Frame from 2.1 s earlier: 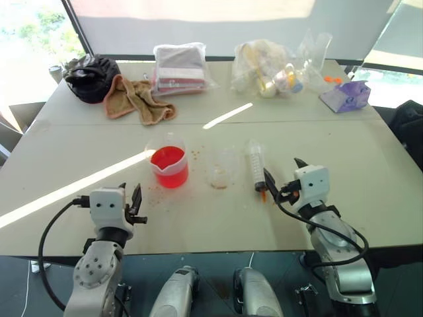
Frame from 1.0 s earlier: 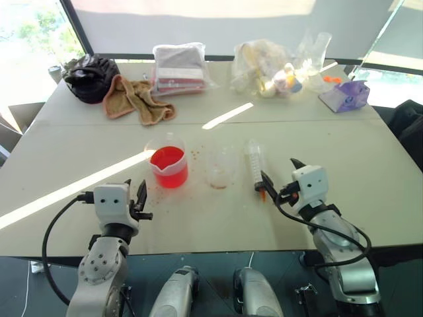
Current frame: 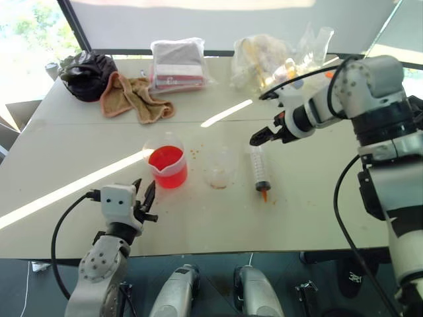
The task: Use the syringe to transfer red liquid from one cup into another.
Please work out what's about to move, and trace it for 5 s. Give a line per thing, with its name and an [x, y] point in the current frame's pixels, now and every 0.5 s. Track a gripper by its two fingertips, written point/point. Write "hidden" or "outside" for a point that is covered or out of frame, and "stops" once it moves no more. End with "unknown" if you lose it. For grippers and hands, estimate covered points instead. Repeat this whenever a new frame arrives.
clear syringe with orange tip: [257, 167] [257, 167] [251, 165] [256, 154] [252, 119] [195, 40] [153, 79] [140, 121] [141, 135] [141, 139] [139, 139]
left gripper: [141, 178]/[155, 180] [149, 151]/[159, 165] [151, 173]/[154, 190] [153, 170]/[156, 187] [147, 159]/[151, 176] [120, 123]/[126, 138] [96, 112]/[103, 126] [91, 104]/[98, 119] [99, 107]/[107, 122] [114, 110]/[124, 128] [122, 108]/[139, 130]
right gripper: [250, 143]/[255, 137] [247, 168]/[260, 160] [242, 170]/[260, 163] [247, 159]/[263, 153] [244, 124]/[256, 119] [182, 44]/[197, 39] [140, 92]/[159, 81] [130, 133]/[146, 117] [135, 150]/[149, 135] [134, 152]/[148, 137] [132, 153]/[147, 137]

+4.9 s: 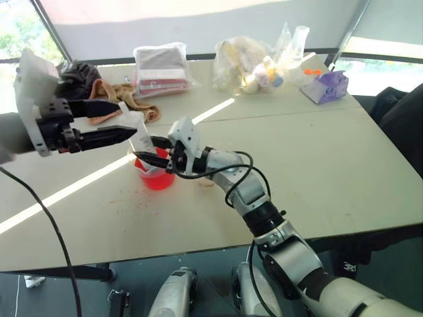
clear syringe with orange tip: [139, 139] [139, 140] [137, 140] [139, 140] [143, 139] [146, 134] [145, 132] [145, 131] [145, 130] [142, 130] [141, 127]
left gripper: [122, 107]/[137, 130] [126, 110]/[145, 129] [112, 107]/[130, 129] [124, 112]/[134, 123] [135, 112]/[141, 116] [139, 100]/[147, 104] [138, 96]/[146, 100] [138, 94]/[146, 98] [138, 91]/[147, 95] [124, 88]/[136, 96] [102, 82]/[118, 96]
right gripper: [132, 153]/[147, 137] [132, 153]/[146, 137] [131, 153]/[145, 137] [132, 153]/[146, 138] [135, 152]/[150, 138] [137, 146]/[153, 133] stops

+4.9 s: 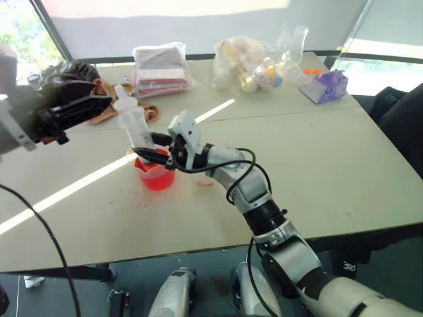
clear syringe with orange tip: [135, 129] [161, 121] [186, 113] [205, 107] [206, 114] [208, 120] [208, 123] [208, 126] [210, 127] [235, 87] [255, 79]
left gripper: [96, 85]/[112, 99] [125, 72]/[139, 86] [153, 60]/[166, 73] [182, 54]/[194, 65] [196, 63]/[204, 74] [208, 73]/[214, 82] [209, 77]/[216, 87] [211, 81]/[217, 93] [207, 86]/[214, 98] [175, 102]/[183, 114] [157, 116]/[165, 128]
right gripper: [132, 149]/[147, 134] [155, 139]/[171, 127] [178, 130]/[194, 119] [195, 124]/[212, 114] [195, 128]/[213, 118] [196, 131]/[213, 122] [196, 135]/[214, 125] [196, 138]/[214, 128] [198, 139]/[216, 129] [221, 100]/[239, 92] [244, 89]/[260, 81]

